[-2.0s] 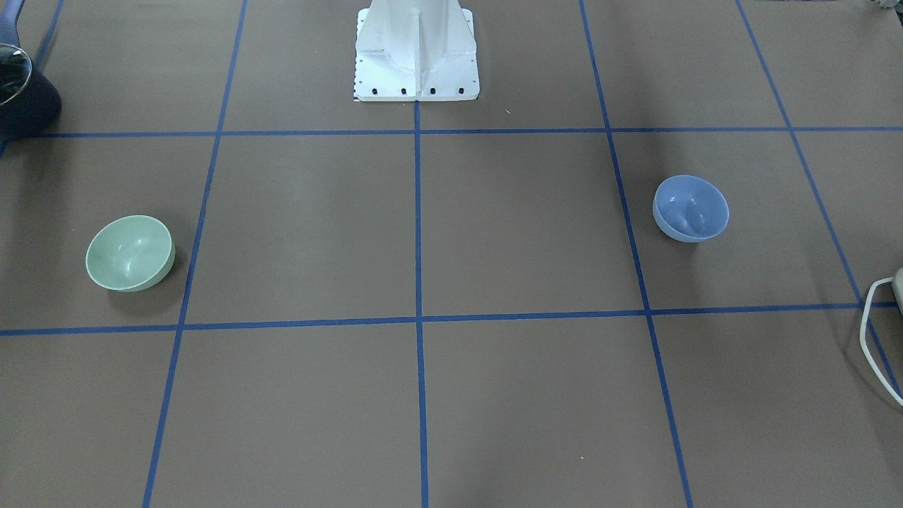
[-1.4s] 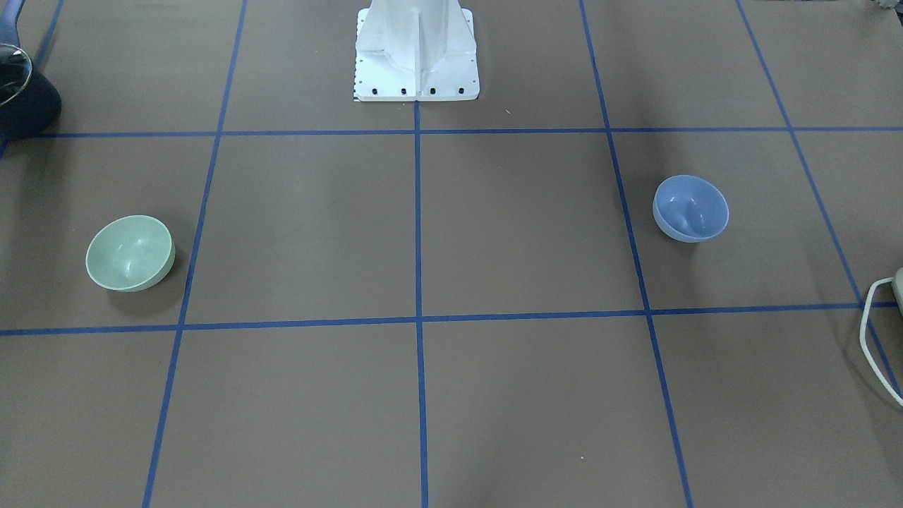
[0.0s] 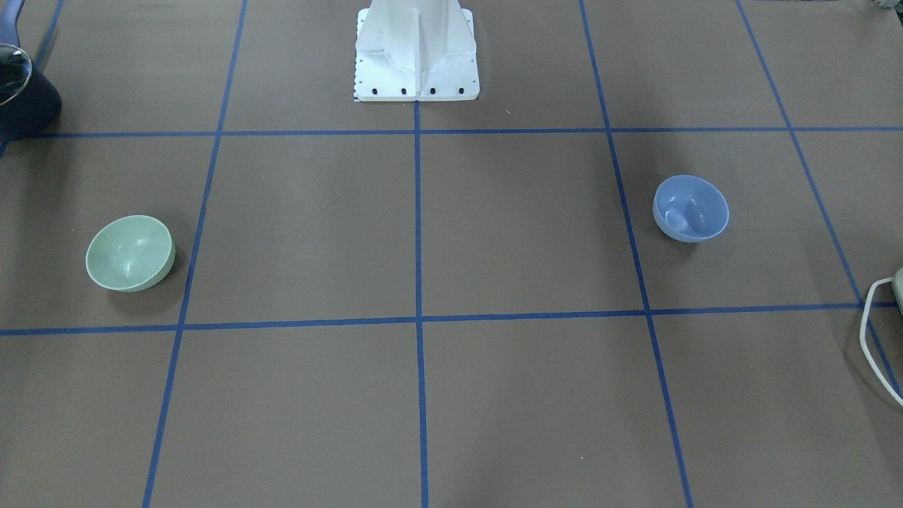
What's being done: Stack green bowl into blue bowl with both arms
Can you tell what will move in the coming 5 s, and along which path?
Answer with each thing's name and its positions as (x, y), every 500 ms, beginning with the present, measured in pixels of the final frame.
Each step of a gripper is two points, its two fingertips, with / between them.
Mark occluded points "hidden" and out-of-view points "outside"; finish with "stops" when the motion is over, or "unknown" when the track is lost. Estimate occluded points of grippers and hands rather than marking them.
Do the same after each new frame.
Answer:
robot's left gripper: outside outside outside outside outside/(886, 204) outside/(871, 208) outside/(871, 210) outside/(861, 216) (880, 235)/(830, 232) (801, 236)/(755, 226) (742, 230)/(701, 218)

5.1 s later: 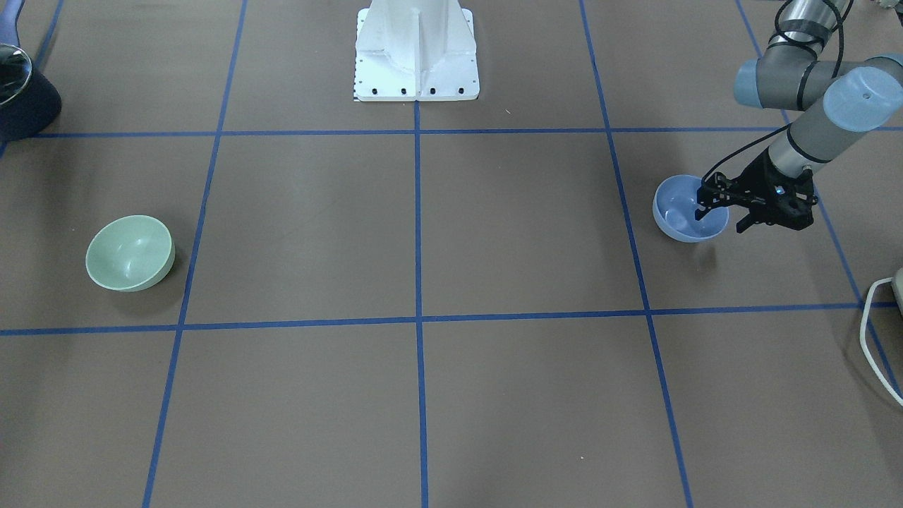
blue bowl: (690, 209) (679, 206) (638, 205) (529, 211) (427, 221) (408, 224) (410, 222) stops
robot's left gripper: (738, 230)/(699, 218) (711, 220)/(705, 217) (700, 213)/(698, 212) (608, 219)/(606, 219) (466, 222)/(464, 222) (433, 230)/(431, 229) (447, 225)/(445, 224) (452, 224)/(450, 223) (469, 225)/(445, 223) (577, 227)/(525, 221) (795, 234)/(736, 222)
robot's right gripper: outside outside outside outside outside outside outside outside outside outside (32, 238)/outside

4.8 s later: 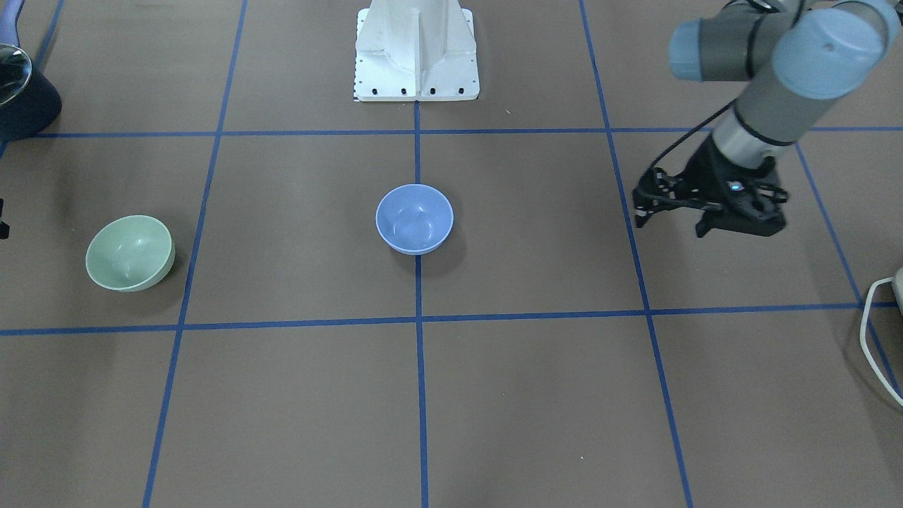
green bowl: (130, 254) (130, 254) (130, 254) (130, 254) (132, 248) (160, 248) (264, 239) (333, 230) (369, 223) (405, 215) (417, 214)
robot's left gripper: (697, 233)/(641, 223) outside/(861, 207) outside outside outside outside outside stops
robot's right gripper: (5, 236)/outside (58, 237)/outside (99, 251)/(38, 272) (115, 258)/(69, 276) (96, 265)/(92, 267) (109, 263)/(106, 264) (206, 249)/(203, 249) (333, 218)/(330, 218) (370, 202)/(367, 202) (377, 208)/(374, 208) (382, 217)/(380, 216)

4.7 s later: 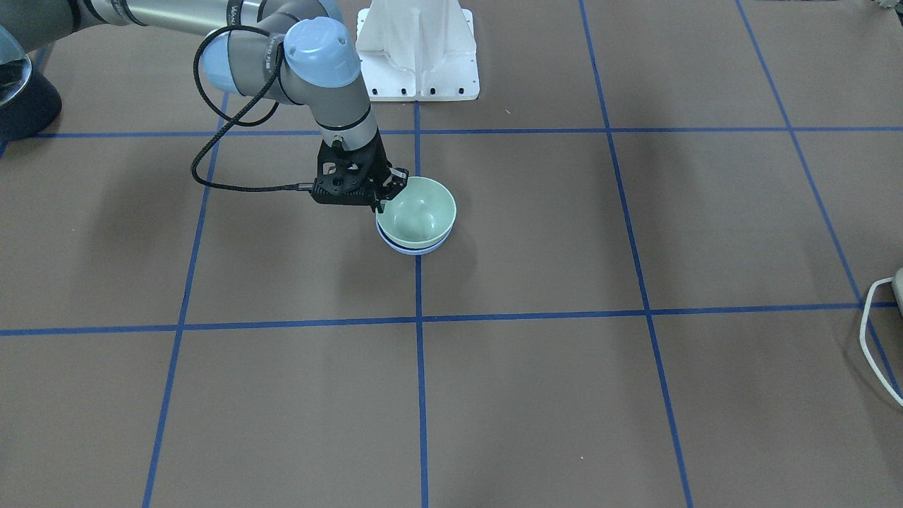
robot's right gripper: (379, 211)/(377, 211) (382, 216)/(380, 216) (385, 216)/(375, 216) (383, 228)/(340, 229) (226, 291)/(164, 300) (14, 315)/outside outside outside stops

